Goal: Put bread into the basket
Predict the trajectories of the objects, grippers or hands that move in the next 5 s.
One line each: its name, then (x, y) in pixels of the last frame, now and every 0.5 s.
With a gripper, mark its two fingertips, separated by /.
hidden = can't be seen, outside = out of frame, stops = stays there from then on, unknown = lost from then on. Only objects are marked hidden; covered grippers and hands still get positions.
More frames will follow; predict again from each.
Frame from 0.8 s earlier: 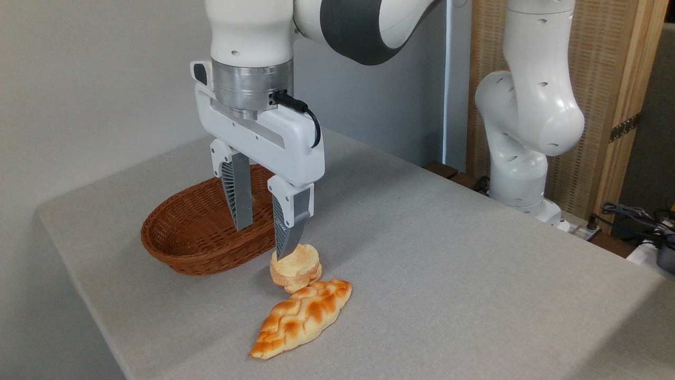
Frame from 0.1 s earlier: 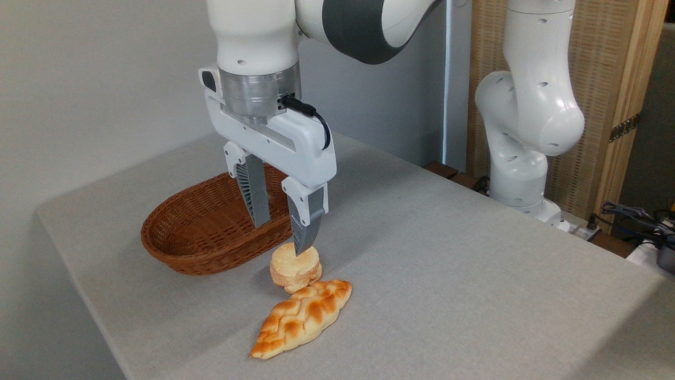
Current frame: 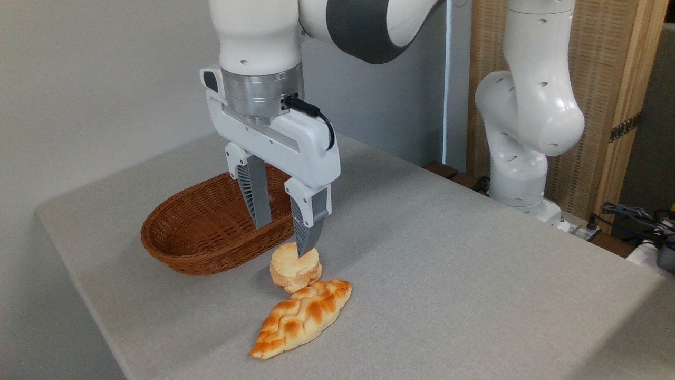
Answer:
small round bread roll: (295, 267) (295, 267) (295, 267) (295, 267) (294, 267) (292, 265) (290, 263) (291, 264) (291, 263) (263, 220) (239, 186)
robot gripper: (265, 226)/(306, 254) (269, 226)/(309, 254) (274, 228)/(313, 254) (280, 235)/(313, 262) (279, 246)/(309, 271) (278, 252)/(305, 276) (278, 253)/(304, 278) (280, 254)/(305, 278) (285, 260)/(301, 272) (256, 215)/(273, 227) (234, 183)/(248, 194)

